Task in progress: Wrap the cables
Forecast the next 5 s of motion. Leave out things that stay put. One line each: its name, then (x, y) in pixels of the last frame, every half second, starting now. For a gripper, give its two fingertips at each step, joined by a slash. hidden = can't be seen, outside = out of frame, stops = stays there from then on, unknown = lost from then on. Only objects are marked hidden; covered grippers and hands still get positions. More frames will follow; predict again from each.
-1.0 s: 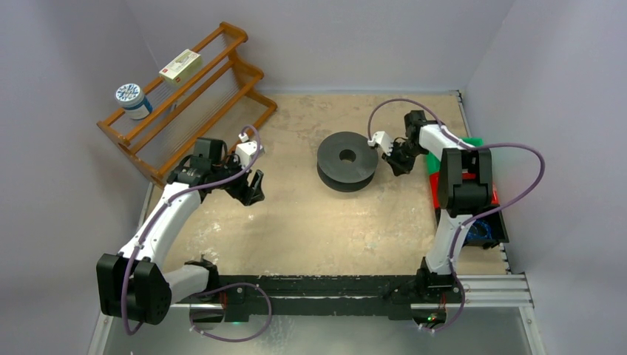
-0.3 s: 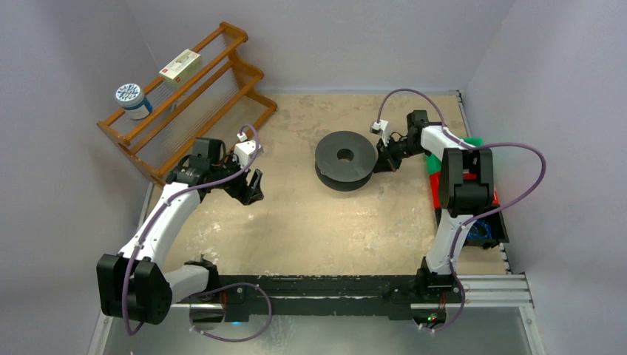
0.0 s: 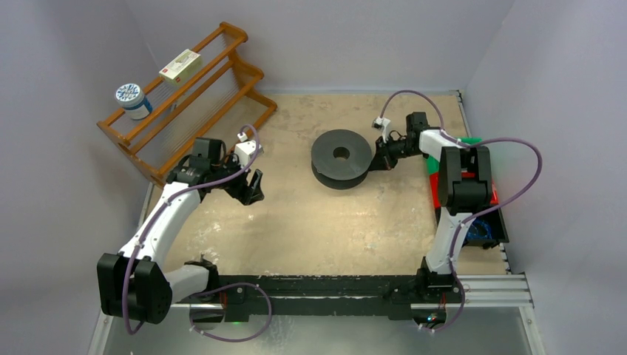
robot's left gripper: (250, 184)/(263, 196) (250, 185)/(264, 197) (252, 185)/(265, 197) (275, 151)/(287, 157) (299, 146)/(310, 148) (303, 147)/(313, 148) (306, 149)/(315, 150) (307, 149)/(316, 150) (308, 150)/(317, 150) (313, 150)/(317, 149) (313, 152)/(315, 151)
robot's right gripper: (367, 169)/(367, 169) (360, 172)/(360, 172) (357, 162)/(357, 162) (355, 163)/(355, 163) (354, 164)/(354, 164) (354, 160)/(354, 160) (351, 155)/(351, 155) (352, 150)/(353, 150) (352, 148)/(352, 148) (345, 152)/(345, 152) (344, 152)/(344, 152)

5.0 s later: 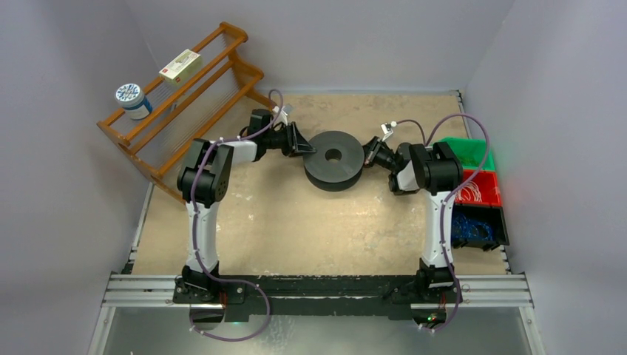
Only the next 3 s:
robot's left gripper: (312, 152)/(315, 151) (311, 152)/(313, 150) (309, 152)/(312, 150) (303, 155)/(311, 149) (284, 150)/(300, 146) (264, 133)/(286, 136) (248, 139)/(269, 160)
robot's right gripper: (344, 152)/(344, 152) (348, 149)/(349, 148) (350, 146)/(354, 145) (354, 139)/(363, 136) (364, 128)/(387, 119) (379, 127)/(406, 114) (390, 147)/(419, 125)

